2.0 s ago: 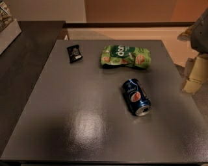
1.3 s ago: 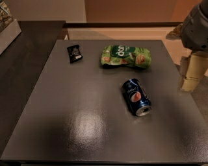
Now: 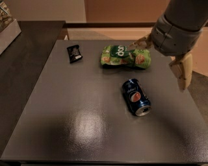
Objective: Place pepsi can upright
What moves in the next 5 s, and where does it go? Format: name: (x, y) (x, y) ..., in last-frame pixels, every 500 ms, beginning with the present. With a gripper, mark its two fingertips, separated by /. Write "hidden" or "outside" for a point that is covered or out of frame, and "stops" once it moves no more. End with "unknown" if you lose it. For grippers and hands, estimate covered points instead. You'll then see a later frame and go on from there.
blue Pepsi can: (136, 97) (136, 97) (136, 97) (136, 97) (136, 97) (136, 97) (136, 97) (138, 98) (144, 99) (141, 94) (135, 88)
robot gripper: (129, 47)/(182, 91) (120, 62)/(182, 90) (116, 75)/(179, 91) (114, 85)/(176, 92) (113, 88)/(173, 92) (113, 90)/(173, 94) (116, 94)/(176, 97) (124, 99)/(167, 101) (132, 102)/(157, 102) (127, 95)/(152, 100) (121, 86)/(143, 99)

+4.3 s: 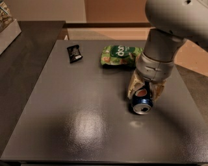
blue Pepsi can: (143, 95) (137, 90) (131, 89) (125, 91) (118, 92) (110, 88) (107, 83) (106, 79) (110, 77) (115, 78) (117, 79)
robot gripper: (129, 98)/(155, 101) (123, 89)/(146, 99) (118, 86)/(137, 100) (113, 85)/(127, 102) (108, 85)/(118, 105) (104, 77)/(109, 100) (104, 72)/(106, 95) (106, 68)/(105, 91) (111, 67)/(109, 89) (115, 68)/(113, 88) (117, 70)/(116, 89)

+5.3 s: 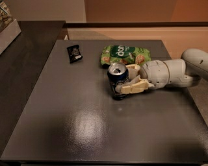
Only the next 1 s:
blue Pepsi can: (119, 81) (120, 82) (124, 87)
robot gripper: (119, 72)/(117, 90) (118, 70)/(121, 94) (114, 62)/(131, 105)

